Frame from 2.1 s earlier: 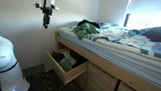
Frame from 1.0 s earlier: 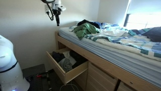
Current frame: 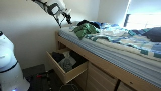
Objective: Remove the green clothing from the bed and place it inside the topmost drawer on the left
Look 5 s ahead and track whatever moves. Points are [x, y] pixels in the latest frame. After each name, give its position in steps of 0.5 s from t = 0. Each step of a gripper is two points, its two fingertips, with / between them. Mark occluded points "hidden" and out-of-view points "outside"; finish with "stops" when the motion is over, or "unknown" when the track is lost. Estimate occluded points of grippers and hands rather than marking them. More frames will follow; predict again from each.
gripper: [71, 24]/[71, 18] [74, 23]/[74, 18] [81, 27]/[82, 20] [82, 27]/[83, 20] [82, 27]/[83, 21] [82, 27]/[82, 21] [84, 27]/[85, 21] [83, 30]/[83, 25] [85, 31]/[85, 29] [85, 29]/[85, 29] [79, 24]/[79, 24]

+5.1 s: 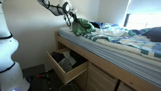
green clothing: [82, 27] [81, 27] [79, 26] [77, 26] [70, 26] [64, 27] [63, 29] [59, 36] [56, 44] [60, 39] [63, 38]
gripper: [77, 22]/[77, 21] [73, 16]/[73, 16] [73, 17]/[73, 16] [71, 18]/[70, 17] [63, 17]/[63, 17] [57, 17]/[57, 16] [57, 18]/[56, 18] [53, 24]/[53, 23] [55, 32]/[54, 31] [58, 27]/[58, 27] [61, 24]/[61, 23]

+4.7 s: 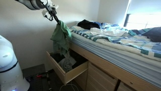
green clothing: [61, 37] [63, 39] [62, 45] [60, 49] [59, 52] [60, 53] [61, 54] [63, 56] [64, 57] [66, 59] [66, 59]
gripper: [59, 24]/[59, 24] [61, 25]/[61, 24] [61, 32]/[61, 32] [59, 38]/[59, 37] [58, 43]/[58, 42] [59, 46]/[59, 46] [60, 46]/[60, 46] [65, 48]/[65, 47] [66, 54]/[66, 53] [66, 58]/[66, 57] [66, 58]/[67, 58]

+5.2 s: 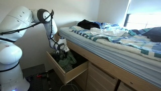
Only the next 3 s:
gripper: [66, 58]/[67, 58] [67, 56]/[68, 53] [64, 50]/[65, 47] [57, 44]/[58, 42] [55, 42]/[56, 40] [59, 38]/[57, 36] [58, 33]/[56, 31]

